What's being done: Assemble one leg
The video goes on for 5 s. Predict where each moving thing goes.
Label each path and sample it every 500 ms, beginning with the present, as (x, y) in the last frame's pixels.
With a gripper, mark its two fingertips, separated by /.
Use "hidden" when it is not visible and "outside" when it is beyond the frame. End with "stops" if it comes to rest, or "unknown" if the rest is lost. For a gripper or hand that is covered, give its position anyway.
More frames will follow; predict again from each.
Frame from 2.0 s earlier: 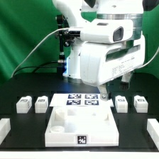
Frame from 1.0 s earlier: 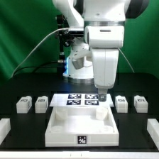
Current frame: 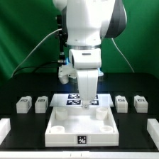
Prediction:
white square tabletop: (82, 127) (82, 127) (83, 127) (83, 127) (88, 129) (118, 138) (122, 138) stops
gripper: (85, 108)/(82, 99) (82, 114)/(81, 104) (82, 110)/(82, 108) (82, 110)/(81, 109) (86, 110)/(86, 109) (110, 119)/(110, 118) (116, 120)/(115, 118) (116, 123)/(114, 116) (117, 127)/(114, 113) (117, 127)/(113, 113) (122, 111)/(129, 101)

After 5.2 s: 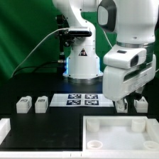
white table leg with tags: (141, 104) (141, 104) (141, 104) (141, 104) (141, 104) (141, 104) (142, 104) (142, 103) (143, 97) (147, 82) (145, 78)
gripper: (124, 109)/(136, 100) (128, 106)/(150, 102) (132, 102)/(155, 100) (134, 98)/(157, 96) (134, 101)/(156, 100) (133, 103)/(154, 103) (139, 103)/(148, 103) (139, 103)/(148, 103) (139, 97)/(148, 96) (142, 75)/(154, 74) (140, 76)/(151, 74)

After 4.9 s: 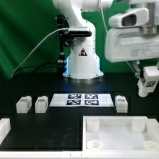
white table leg with tags: (148, 81) (130, 68) (129, 72) (127, 82) (143, 101) (152, 116) (153, 124) (155, 127) (153, 130) stops
gripper: (143, 77)/(155, 76) (122, 61)/(136, 60) (121, 64)/(135, 63) (119, 76)/(134, 75) (138, 101)/(152, 100) (144, 111)/(158, 109) (144, 117)/(158, 115) (145, 119)/(158, 117) (144, 125)/(158, 123) (138, 126)/outside (136, 126)/outside

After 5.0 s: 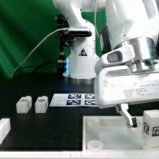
gripper: (136, 126)/outside (134, 122)/outside (141, 107)/outside (137, 122)/outside (141, 125)/outside (144, 124)/(158, 121) (145, 122)/outside (148, 121)/(157, 127) (146, 119)/(158, 129) (140, 121)/outside (141, 124)/outside

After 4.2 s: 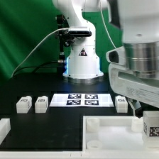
gripper: (142, 118)/outside (137, 122)/outside (145, 123)/outside (147, 123)/outside (151, 122)/(157, 129) (143, 121)/outside (141, 124)/outside (145, 125)/outside (149, 125)/outside (154, 124)/(158, 131) (149, 122)/outside

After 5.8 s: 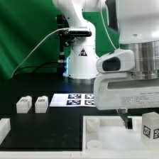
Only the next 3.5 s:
gripper: (133, 128)/outside (140, 130)/outside (145, 128)/outside (145, 126)/(157, 131) (150, 125)/(153, 131) (151, 124)/(152, 132) (151, 117)/(154, 132) (152, 109)/(155, 122)

